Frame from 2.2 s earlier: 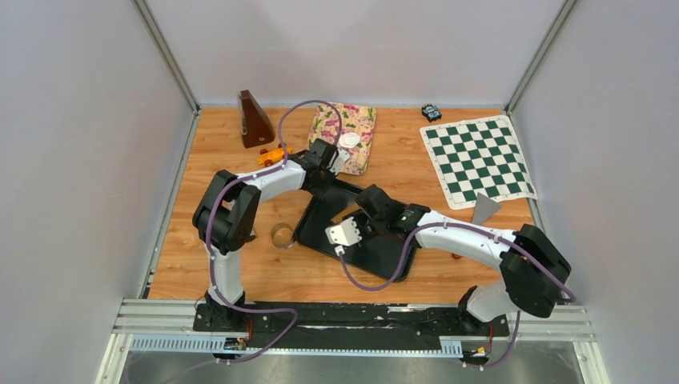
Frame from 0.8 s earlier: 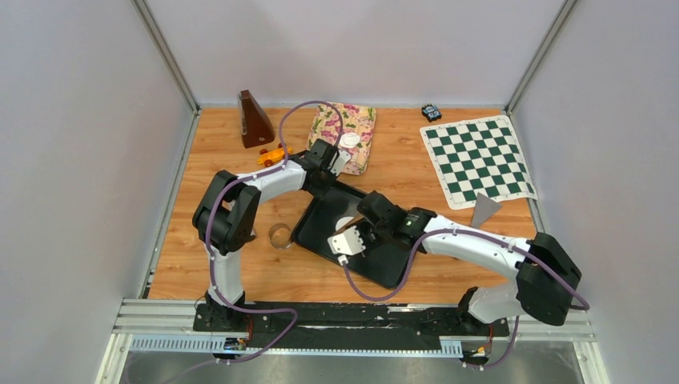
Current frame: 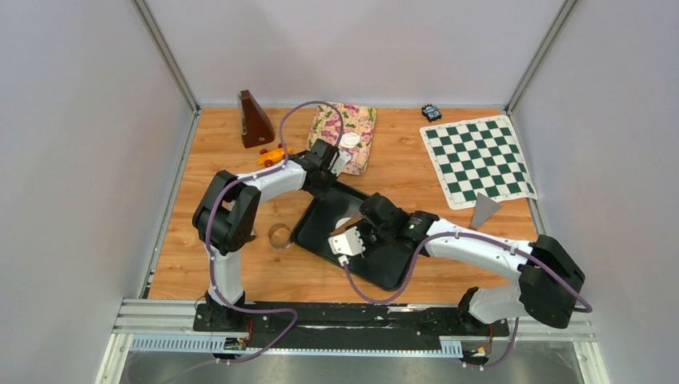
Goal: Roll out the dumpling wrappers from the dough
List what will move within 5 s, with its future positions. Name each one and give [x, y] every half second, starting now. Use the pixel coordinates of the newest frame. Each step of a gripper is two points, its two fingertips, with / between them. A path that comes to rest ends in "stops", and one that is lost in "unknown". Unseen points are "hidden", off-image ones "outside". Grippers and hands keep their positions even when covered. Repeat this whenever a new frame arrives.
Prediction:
wooden dough roller: [349, 227] [344, 223] [341, 224] [343, 229] [347, 232] [349, 234] [351, 236] [360, 247] [367, 240] [360, 226] [341, 218]
robot's right gripper: [362, 236]/[359, 228] [359, 232]/[355, 224] [363, 237]/[359, 229] [362, 237]/[357, 229] [364, 242]/[360, 234] [367, 246]/[362, 238] [369, 248]/[364, 240] [378, 256]/[373, 247] [396, 252]/[392, 243] [381, 235]/[377, 226] [363, 236]/[359, 228]

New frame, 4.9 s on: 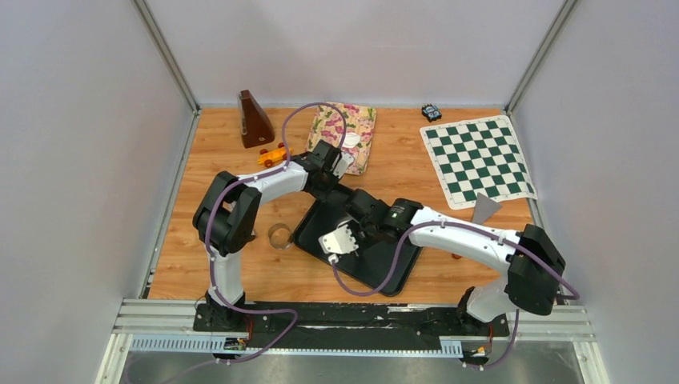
wooden dough roller: [342, 217] [338, 220] [337, 225] [336, 227] [337, 228] [338, 229] [340, 232] [343, 235] [346, 237] [347, 238] [350, 242]
robot's right gripper: [365, 234]/[361, 226] [350, 234]/[346, 225] [349, 235]/[346, 227] [353, 240]/[349, 231] [355, 242]/[351, 234] [357, 244]/[353, 235] [359, 246]/[355, 238] [363, 246]/[359, 238] [367, 249]/[363, 241] [368, 252]/[364, 244] [372, 255]/[367, 247]

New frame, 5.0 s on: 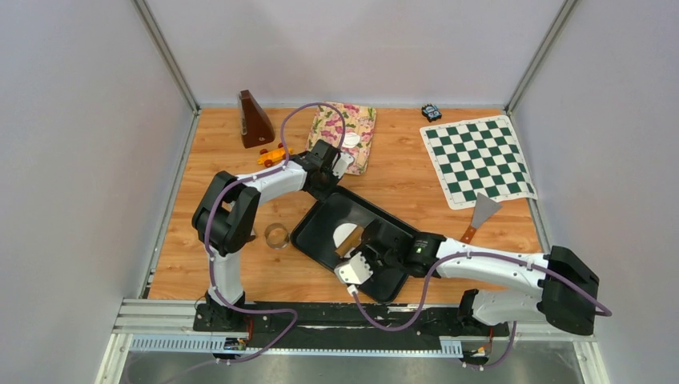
wooden dough roller: [350, 242] [352, 244] [354, 246] [360, 245] [370, 236] [339, 211] [324, 215] [324, 217] [324, 220] [327, 226] [332, 238]
robot's right gripper: [372, 256]/[367, 248] [374, 259]/[369, 251] [376, 261]/[371, 253] [386, 268]/[380, 259] [393, 250]/[389, 241] [364, 230]/[362, 220] [356, 239]/[356, 230] [352, 234]/[353, 224] [353, 243]/[353, 233] [352, 249]/[351, 240] [360, 266]/[357, 256]

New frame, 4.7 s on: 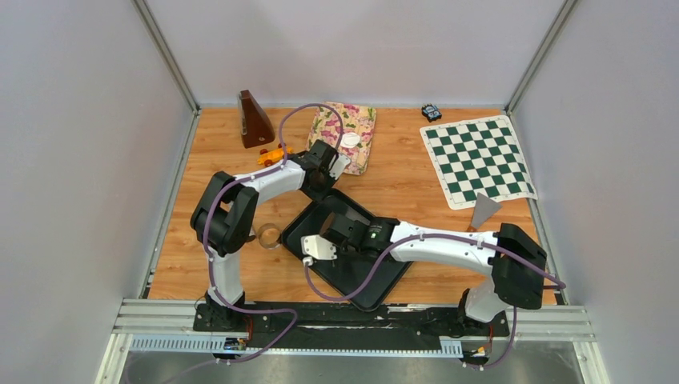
black tray: [346, 249] [346, 249] [344, 248] [342, 247] [339, 244] stops
white dough: [339, 245] [339, 245] [338, 244] [336, 242] [332, 239] [328, 235] stops
wooden dough roller: [328, 228] [334, 243] [333, 239] [330, 234] [329, 231] [330, 230] [327, 228] [323, 225] [318, 222] [314, 218] [315, 214]
robot's left gripper: [317, 198]/[318, 199] [317, 198]/[318, 199] [316, 197]/[317, 197] [316, 196]/[317, 197] [311, 193]/[312, 193] stops
robot's right gripper: [353, 252]/[352, 243] [361, 266]/[357, 257] [367, 257]/[364, 247] [352, 251]/[349, 242] [345, 249]/[343, 240] [340, 245]/[339, 236] [338, 242]/[336, 233] [335, 238]/[333, 229] [332, 233]/[330, 224] [328, 229]/[326, 220] [324, 220]/[322, 212]

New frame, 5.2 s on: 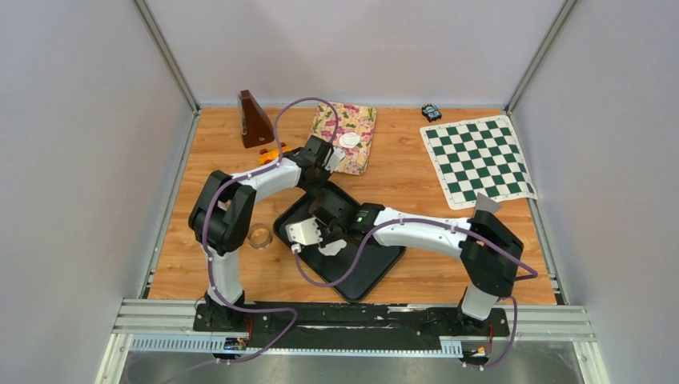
wooden dough roller: [317, 213] [329, 229] [323, 221] [327, 234] [330, 246] [336, 250] [347, 249] [347, 234] [331, 225] [320, 221] [315, 215]
robot's right gripper: [333, 226]/[331, 217] [347, 241]/[344, 232] [336, 235]/[334, 226] [347, 251]/[344, 243] [350, 260]/[346, 251] [356, 268]/[351, 259] [361, 274]/[356, 264] [375, 252]/[372, 243] [347, 237]/[345, 228] [344, 249]/[341, 240] [331, 238]/[329, 229]

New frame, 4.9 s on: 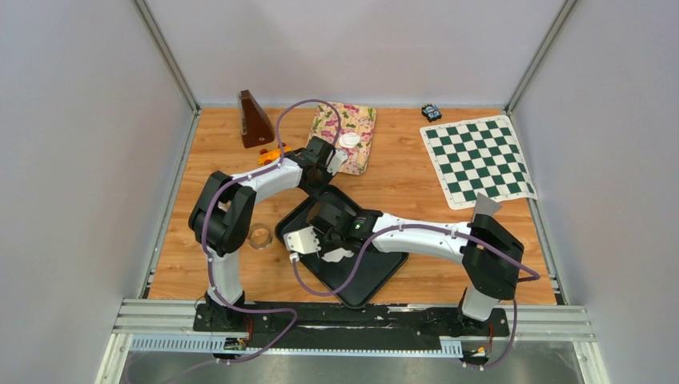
black tray: [342, 246] [343, 248] [345, 250] [345, 250] [345, 250] [343, 248] [343, 248] [339, 243] [335, 232] [333, 226] [333, 226]
white dough: [332, 240] [333, 242] [335, 245] [335, 245] [335, 245] [333, 243] [333, 243] [330, 237] [328, 226] [327, 220] [327, 220]
wooden dough roller: [315, 215] [315, 216] [321, 224] [326, 229] [330, 238] [327, 240] [330, 245] [326, 242] [326, 230] [328, 225] [333, 228]
robot's right gripper: [332, 239]/[330, 230] [331, 238]/[328, 229] [336, 245]/[333, 236] [341, 251]/[337, 241] [349, 260]/[345, 250] [343, 256]/[340, 247] [353, 266]/[349, 257] [349, 260]/[346, 251] [339, 247]/[338, 237] [338, 240]/[337, 230] [351, 253]/[349, 243]

